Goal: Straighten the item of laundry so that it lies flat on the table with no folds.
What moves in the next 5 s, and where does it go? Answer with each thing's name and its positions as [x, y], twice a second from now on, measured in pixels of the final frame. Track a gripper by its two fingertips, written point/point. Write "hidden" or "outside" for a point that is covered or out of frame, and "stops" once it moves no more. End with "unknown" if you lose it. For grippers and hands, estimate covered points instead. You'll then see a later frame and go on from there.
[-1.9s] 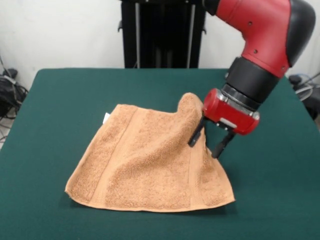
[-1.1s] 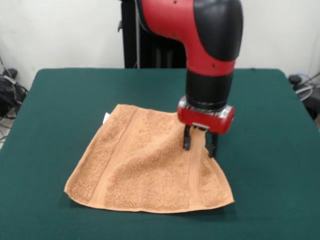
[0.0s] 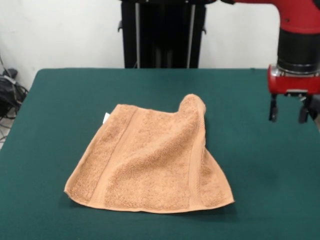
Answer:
gripper: [301, 122]/[279, 121] [287, 128]/[266, 126] [249, 132]/[229, 129] [220, 137]/[201, 134] [206, 139]/[187, 136] [200, 143]/[182, 140] [200, 147]/[183, 144] [192, 147]/[175, 143] [190, 146]/[173, 143] [194, 151]/[177, 146] [186, 151]/[186, 151]

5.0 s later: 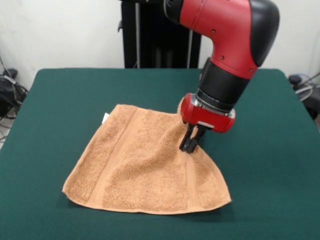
gripper: [186, 151]/[186, 151] [186, 152]/[186, 152] [187, 152]/[187, 152] [206, 152]/[206, 152] [213, 154]/[213, 154] [212, 153]/[193, 148] [203, 153]/[183, 147] [202, 154]/[183, 148] [209, 155]/[191, 150] [210, 152]/[192, 147] [211, 152]/[193, 147]

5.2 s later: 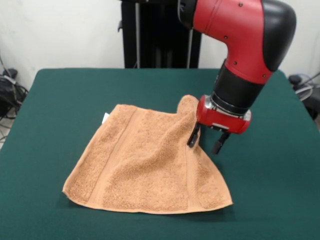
gripper: [211, 152]/[193, 147] [206, 150]/[206, 150] [207, 151]/[207, 151] [204, 152]/[204, 152] [204, 152]/[204, 152] [212, 154]/[196, 150] [212, 154]/[195, 150] [212, 154]/[195, 150] [210, 154]/[193, 150] [199, 151]/[199, 151] [198, 151]/[198, 151]

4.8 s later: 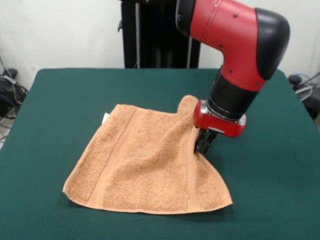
gripper: [199, 151]/[199, 151] [198, 151]/[198, 151] [221, 151]/[221, 151] [267, 153]/[267, 153] [275, 157]/[275, 157] [226, 156]/[226, 156] [190, 147]/[190, 147] [184, 146]/[184, 146] [176, 145]/[176, 145] [183, 145]/[183, 145] [187, 142]/[187, 142]

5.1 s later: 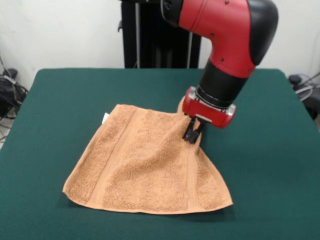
gripper: [188, 141]/[188, 141] [196, 139]/[196, 139] [205, 138]/[205, 138] [209, 143]/[209, 143] [209, 149]/[209, 149] [205, 153]/[205, 153] [201, 155]/[201, 155] [199, 158]/[199, 158] [202, 160]/[186, 154] [201, 160]/[185, 154] [195, 162]/[178, 155]

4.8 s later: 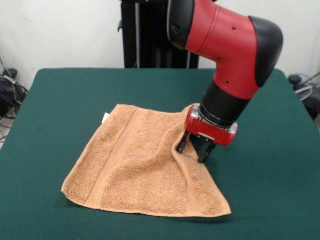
gripper: [198, 161]/[182, 154] [194, 162]/[178, 155] [194, 162]/[178, 155] [196, 161]/[179, 155] [208, 162]/[191, 156] [221, 164]/[204, 158] [217, 162]/[199, 156] [204, 167]/[186, 161] [204, 168]/[186, 162] [205, 168]/[188, 162] [212, 172]/[194, 166]

